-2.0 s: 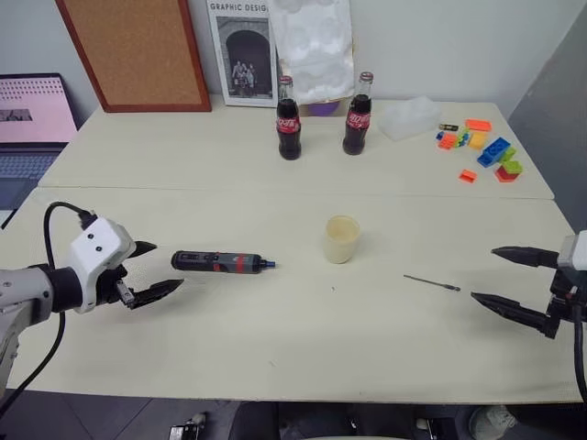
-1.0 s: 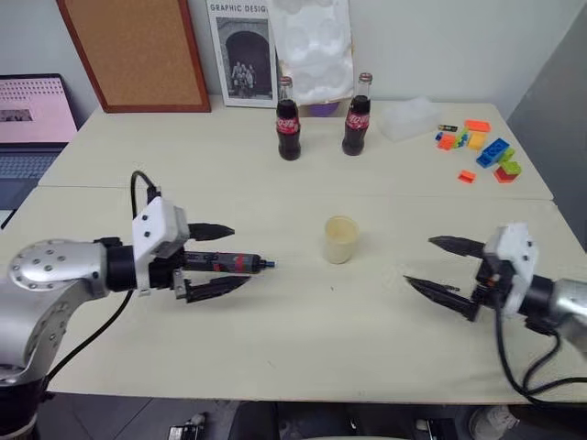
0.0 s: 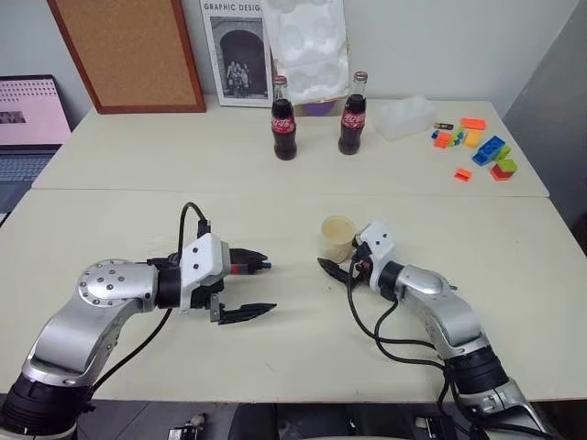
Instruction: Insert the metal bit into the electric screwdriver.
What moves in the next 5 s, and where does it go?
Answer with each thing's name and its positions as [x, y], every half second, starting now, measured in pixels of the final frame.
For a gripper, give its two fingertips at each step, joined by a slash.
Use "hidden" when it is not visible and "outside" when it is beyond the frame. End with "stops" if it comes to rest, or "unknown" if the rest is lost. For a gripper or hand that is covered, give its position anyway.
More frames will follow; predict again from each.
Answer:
beige plastic cup: [341, 239] [396, 227] [494, 214] [501, 222] [510, 230] [510, 230] [510, 230] [510, 230] [510, 230] hidden hidden
black electric screwdriver: [222, 262] [222, 262] [222, 262] [222, 262] [222, 262] [222, 262] [222, 262] [222, 262] [222, 262] [274, 245] [327, 229]
left gripper: [268, 258]/[277, 304] [303, 237]/[314, 285] [356, 214]/[371, 260] [376, 217]/[389, 266] [340, 215]/[352, 260] [270, 220]/[272, 265] [249, 238]/[242, 280] [255, 246]/[251, 284] [254, 258]/[257, 279] [301, 228]/[308, 247] [348, 199]/[359, 216]
right gripper: [349, 235]/[317, 258] [407, 225]/[372, 242] [507, 217]/[470, 222] [511, 226]/[469, 228] [518, 249]/[471, 252] [411, 255]/[386, 292] [384, 270]/[368, 315] [380, 283]/[360, 330] [382, 278]/[363, 324] [393, 254]/[373, 303] [404, 231]/[382, 282]

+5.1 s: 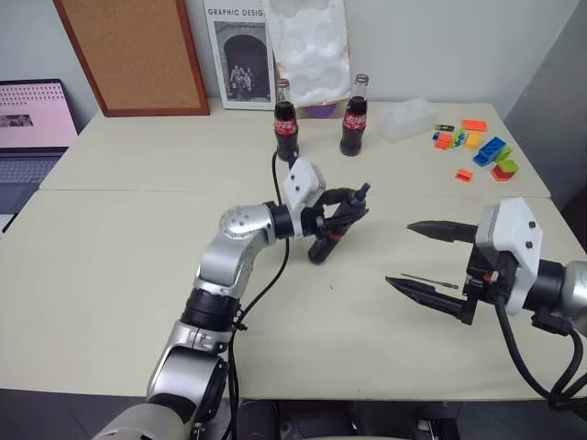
black electric screwdriver: [338, 225] [326, 231] [314, 234] [331, 230] [346, 229] [350, 231] [351, 232] [346, 230] [349, 235] [342, 252] [334, 261]
long metal bit: [432, 282] [432, 282] [432, 282] [432, 282] [432, 282] [432, 282] [432, 280] [425, 252] [406, 207] [385, 189] [362, 184]
left gripper: [358, 193]/[369, 210] [338, 199]/[351, 214] [317, 203]/[331, 217] [338, 198]/[351, 214] [355, 199]/[367, 215] [360, 201]/[373, 218] [362, 202]/[375, 219] [354, 199]/[368, 215] [357, 202]/[370, 219] [351, 220]/[361, 242] [343, 231]/[351, 257]
right gripper: [406, 226]/[384, 278] [401, 222]/[382, 274] [397, 225]/[382, 279] [430, 234]/[414, 278] [437, 257]/[428, 294] [434, 268]/[429, 292] [430, 278]/[428, 282] [422, 248]/[421, 252] [405, 206]/[403, 211] [383, 191]/[380, 196] [358, 187]/[355, 191]

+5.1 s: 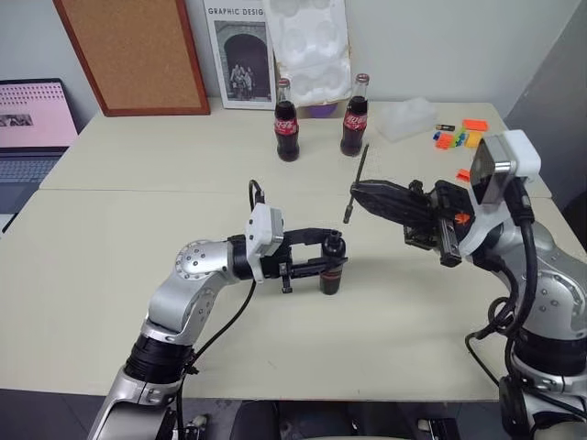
long metal bit: [357, 183] [352, 193] [347, 203] [344, 206] [342, 211] [340, 216] [343, 217] [345, 213] [340, 214] [342, 214] [347, 217]
right gripper: [353, 186]/[350, 191] [349, 194]/[347, 199] [344, 202]/[342, 207] [341, 205]/[340, 210] [340, 209]/[338, 215] [337, 214]/[336, 219] [339, 216]/[339, 222] [340, 218]/[341, 224] [336, 221]/[337, 226] [337, 223]/[338, 227] [339, 225]/[340, 230]

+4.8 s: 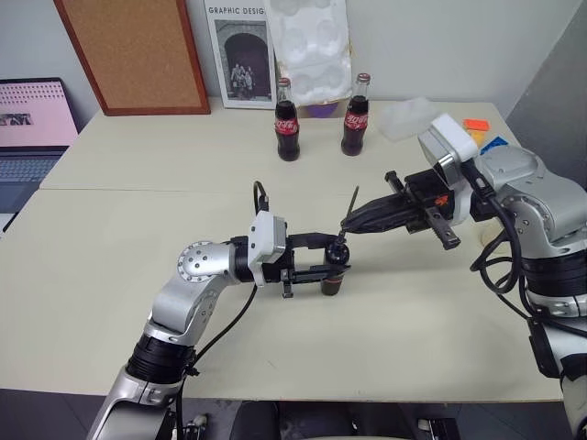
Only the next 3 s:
black electric screwdriver: [335, 266] [335, 267] [326, 252] [316, 236] [284, 210] [287, 219] [282, 222]
long metal bit: [349, 214] [342, 223] [342, 208] [341, 193] [332, 186] [345, 230] [345, 241]
left gripper: [345, 239]/[351, 266] [345, 240]/[350, 268] [338, 226]/[343, 251] [331, 212]/[336, 235] [303, 194]/[308, 215] [307, 216]/[306, 234] [313, 219]/[312, 246]
right gripper: [341, 223]/[342, 227] [337, 229]/[338, 234] [357, 211]/[357, 236] [378, 193]/[377, 237] [401, 190]/[392, 243] [402, 220]/[388, 270] [400, 226]/[384, 275]

